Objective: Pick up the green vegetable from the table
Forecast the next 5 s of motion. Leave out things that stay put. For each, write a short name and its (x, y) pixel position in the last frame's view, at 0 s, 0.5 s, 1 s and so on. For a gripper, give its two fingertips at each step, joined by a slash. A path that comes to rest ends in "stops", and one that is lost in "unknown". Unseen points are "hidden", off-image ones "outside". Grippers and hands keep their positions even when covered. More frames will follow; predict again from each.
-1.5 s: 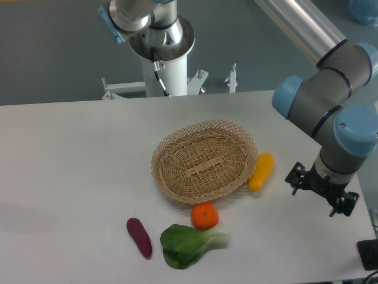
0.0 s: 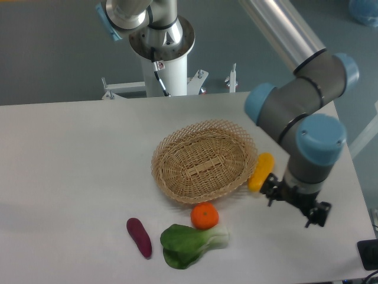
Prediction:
green bok choy: (191, 245) (191, 245) (191, 245) (191, 245) (191, 245) (193, 245) (196, 247) (208, 248) (234, 245) (271, 232) (292, 227)
gripper: (307, 223)/(273, 204) (270, 232)/(239, 212) (243, 247)/(212, 228) (220, 248)/(192, 229) (215, 248)/(188, 228) (213, 249)/(188, 230) (204, 243)/(196, 238) (210, 244)/(201, 238) (242, 239)/(232, 233) (285, 223)/(274, 217) (304, 220)/(293, 214)

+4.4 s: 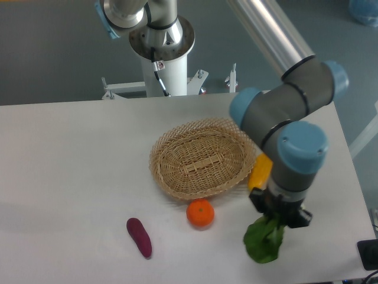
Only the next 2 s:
green bok choy: (268, 233) (292, 227) (293, 227) stops
gripper: (281, 225)/(270, 220) (304, 220)/(293, 214) (304, 221)/(292, 214) (300, 219)/(294, 216) (303, 219)/(296, 215)

